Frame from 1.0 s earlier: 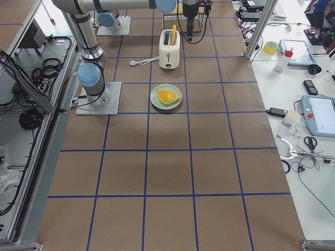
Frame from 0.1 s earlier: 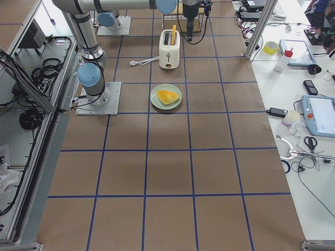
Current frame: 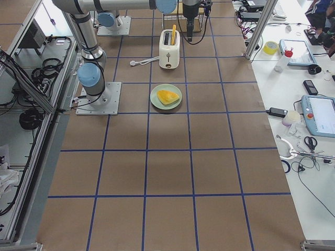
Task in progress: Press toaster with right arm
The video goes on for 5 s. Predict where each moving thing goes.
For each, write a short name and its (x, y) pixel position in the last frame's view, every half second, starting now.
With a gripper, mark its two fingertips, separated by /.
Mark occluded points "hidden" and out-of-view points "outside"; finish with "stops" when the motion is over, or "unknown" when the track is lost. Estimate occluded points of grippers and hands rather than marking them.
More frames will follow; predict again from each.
black robot gripper: (189, 41)/(191, 41) (185, 36)/(187, 36) (181, 32)/(183, 32) (178, 35)/(180, 35) (175, 42)/(177, 42) (172, 49)/(174, 50) (170, 54)/(172, 54) (169, 56)/(171, 57) (169, 59)/(171, 59) (168, 61)/(170, 61) (168, 62)/(170, 63)

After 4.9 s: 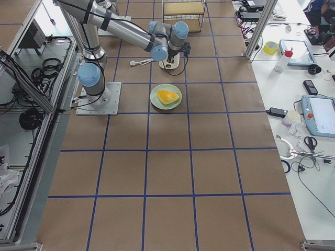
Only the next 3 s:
black robot gripper: (168, 63)/(170, 63) (170, 60)/(172, 60) (171, 57)/(173, 57) (175, 52)/(177, 52) (183, 46)/(185, 46) (189, 42)/(191, 42) (190, 43)/(192, 43)

